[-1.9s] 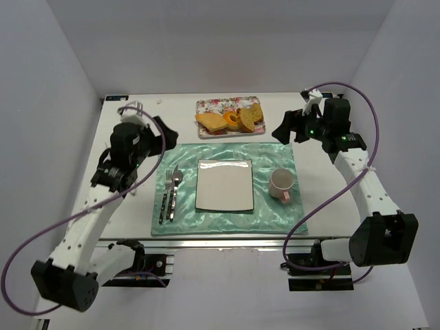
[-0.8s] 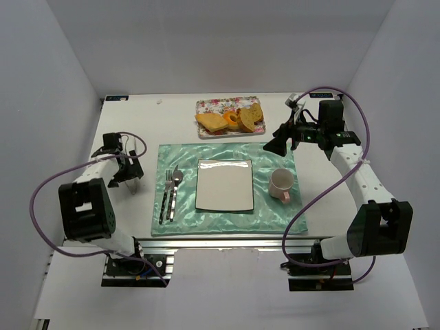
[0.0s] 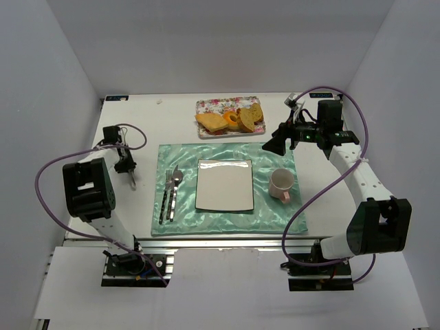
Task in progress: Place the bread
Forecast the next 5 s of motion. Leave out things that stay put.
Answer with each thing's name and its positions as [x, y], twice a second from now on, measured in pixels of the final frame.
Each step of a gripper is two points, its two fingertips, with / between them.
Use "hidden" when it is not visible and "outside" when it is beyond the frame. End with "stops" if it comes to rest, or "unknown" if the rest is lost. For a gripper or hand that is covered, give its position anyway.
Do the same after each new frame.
metal tongs: [129, 162] [160, 135] [184, 126] [191, 129] [193, 132] [195, 131] [198, 127] [190, 161] [190, 181] [187, 154] [199, 126]
long bread loaf: [212, 122] [212, 122] [212, 122] [212, 122] [212, 121] [212, 119] [221, 114] [219, 152] [218, 174] stops
robot's left gripper: [128, 170]/[132, 169] [152, 142]/[160, 139] [180, 138]/[187, 133] [185, 136]/[192, 129] [189, 141]/[195, 134] [195, 140]/[197, 136] [196, 134]/[198, 130] [187, 167]/[190, 164] [179, 192]/[190, 186] [175, 166]/[185, 162] [193, 133]/[201, 128]

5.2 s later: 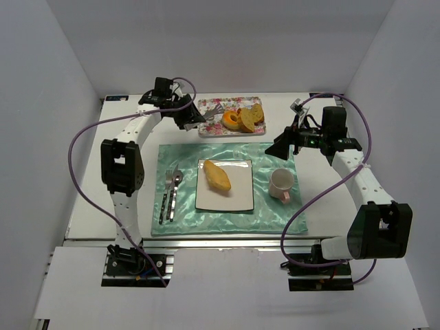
metal tongs: [205, 117] [210, 118] [211, 123] [209, 119] [204, 121] [206, 156] [211, 163] [215, 158] [222, 137] [211, 126] [159, 134]
orange ring-shaped bread: [232, 120] [232, 120] [233, 120] [233, 111] [234, 114] [240, 155] [240, 170] [238, 177] stops
robot's left gripper: [198, 126]/[205, 121] [204, 127]/[211, 122] [207, 132]/[213, 128] [207, 127]/[210, 125] [201, 127]/[204, 125] [202, 164]/[205, 163] [200, 176]/[206, 174] [197, 163]/[207, 160] [212, 144]/[220, 141] [221, 132]/[226, 129] [146, 133]/[150, 131]

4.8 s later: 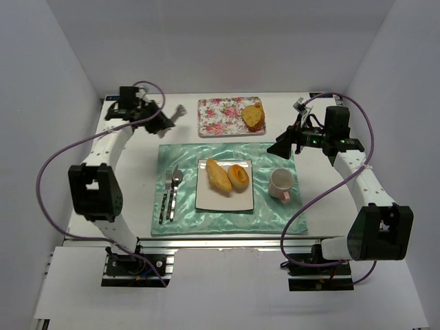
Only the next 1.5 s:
metal tongs: [172, 121] [131, 163] [134, 168] [135, 170]
robot's left gripper: [172, 127]/[174, 126] [129, 173]/[137, 171] [124, 178]/[139, 177] [118, 174]/[139, 171]

